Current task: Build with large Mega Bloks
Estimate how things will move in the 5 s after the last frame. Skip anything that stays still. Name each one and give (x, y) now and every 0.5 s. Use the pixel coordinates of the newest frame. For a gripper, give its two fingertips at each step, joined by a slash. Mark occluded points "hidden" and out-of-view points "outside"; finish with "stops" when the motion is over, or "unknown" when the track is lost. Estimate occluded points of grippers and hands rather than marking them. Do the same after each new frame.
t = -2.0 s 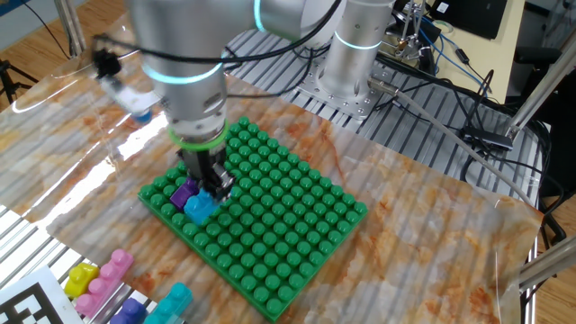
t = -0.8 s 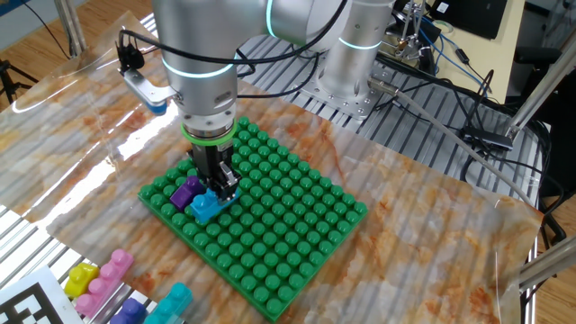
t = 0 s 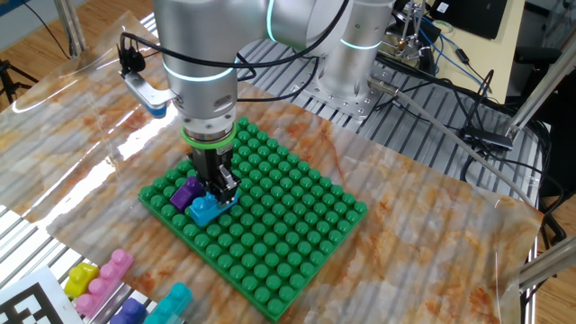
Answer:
green studded baseplate: (255, 212) (255, 213) (257, 217) (258, 217) (258, 218) (258, 219) (259, 219) (259, 219) (259, 221) (250, 227) (248, 228)
dark purple block: (187, 192) (188, 192) (191, 191) (191, 191) (192, 191) (192, 191) (192, 191) (193, 191) (193, 191) (194, 181) (195, 176)
gripper: (223, 204)/(214, 196) (222, 205)/(214, 197) (223, 208)/(215, 200) (224, 208)/(215, 200) (223, 208)/(215, 200) (224, 208)/(216, 200) (224, 208)/(216, 200) (224, 209)/(216, 201) (225, 212)/(217, 202) (228, 218)/(214, 197) (231, 223)/(209, 189)

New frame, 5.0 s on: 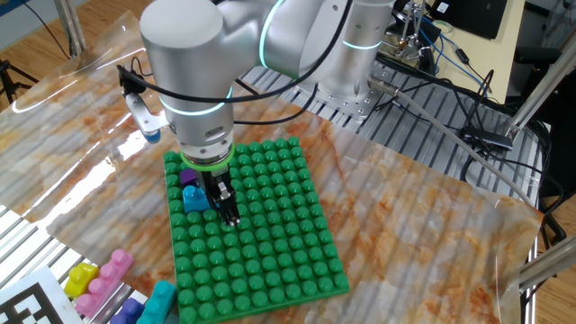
dark purple block: (195, 176) (195, 176) (194, 179) (194, 179) (194, 179) (194, 179) (194, 179) (194, 179) (194, 179) (192, 181) (188, 186)
gripper: (231, 223)/(209, 189) (231, 223)/(209, 188) (230, 221)/(210, 190) (229, 217)/(211, 189) (227, 212)/(209, 184) (229, 200)/(210, 171) (226, 194)/(206, 167) (219, 182)/(207, 167) (202, 179)/(196, 173) (192, 183)/(192, 183) (197, 196)/(197, 196)

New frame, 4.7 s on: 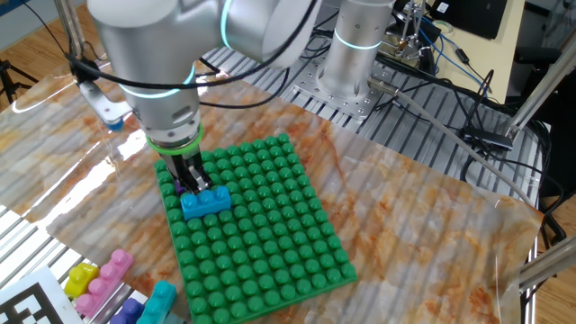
light blue three-stud block: (206, 202) (206, 208) (206, 214) stops
dark purple block: (190, 183) (187, 188) (184, 193) stops
gripper: (193, 190)/(193, 190) (199, 200)/(199, 200) (204, 202)/(204, 202) (207, 199)/(207, 199) (206, 192)/(206, 192) (210, 197)/(210, 197) (213, 203)/(213, 203) (215, 208)/(215, 208) (211, 210)/(211, 210) (209, 206)/(209, 206) (209, 205)/(209, 205)

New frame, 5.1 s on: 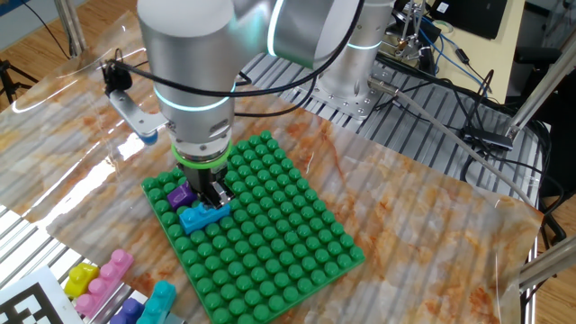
gripper: (209, 205)/(209, 205) (209, 204)/(209, 204) (209, 199)/(209, 199) (212, 195)/(212, 195) (211, 193)/(211, 193) (208, 204)/(208, 204) (215, 198)/(215, 198) (205, 201)/(205, 201) (202, 197)/(202, 197) (190, 200)/(190, 200) (186, 209)/(186, 209)

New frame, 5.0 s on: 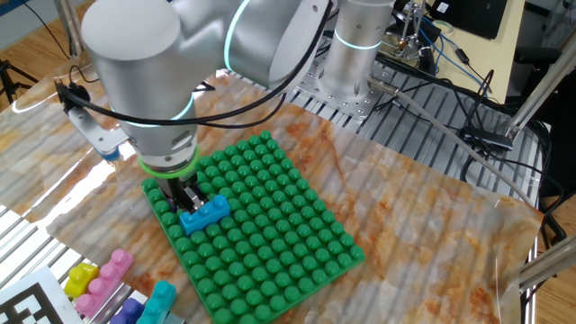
light blue three-stud block: (205, 215) (208, 222) (211, 230) (213, 234) stops
dark purple block: (184, 194) (184, 205) (184, 217) (184, 223) stops
gripper: (184, 204)/(184, 204) (188, 214)/(188, 214) (200, 223)/(200, 223) (204, 223)/(204, 223) (200, 219)/(196, 215) (206, 222)/(199, 214) (214, 237)/(204, 221) (225, 250)/(216, 232) (228, 257)/(218, 240) (228, 253)/(219, 241) (223, 247)/(223, 247)

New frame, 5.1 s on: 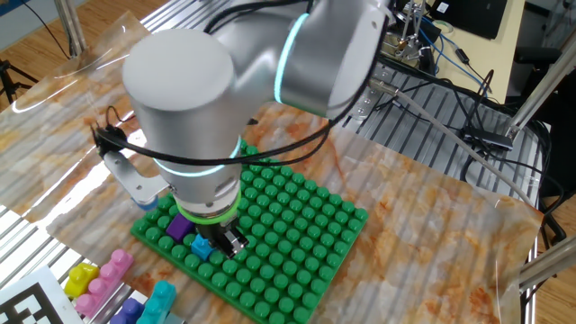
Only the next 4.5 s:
gripper: (223, 246)/(223, 246) (224, 246)/(224, 246) (223, 248)/(223, 248) (246, 260)/(236, 250) (259, 292)/(246, 276) (259, 301)/(247, 284) (256, 293)/(249, 285) (252, 289)/(252, 289) stops

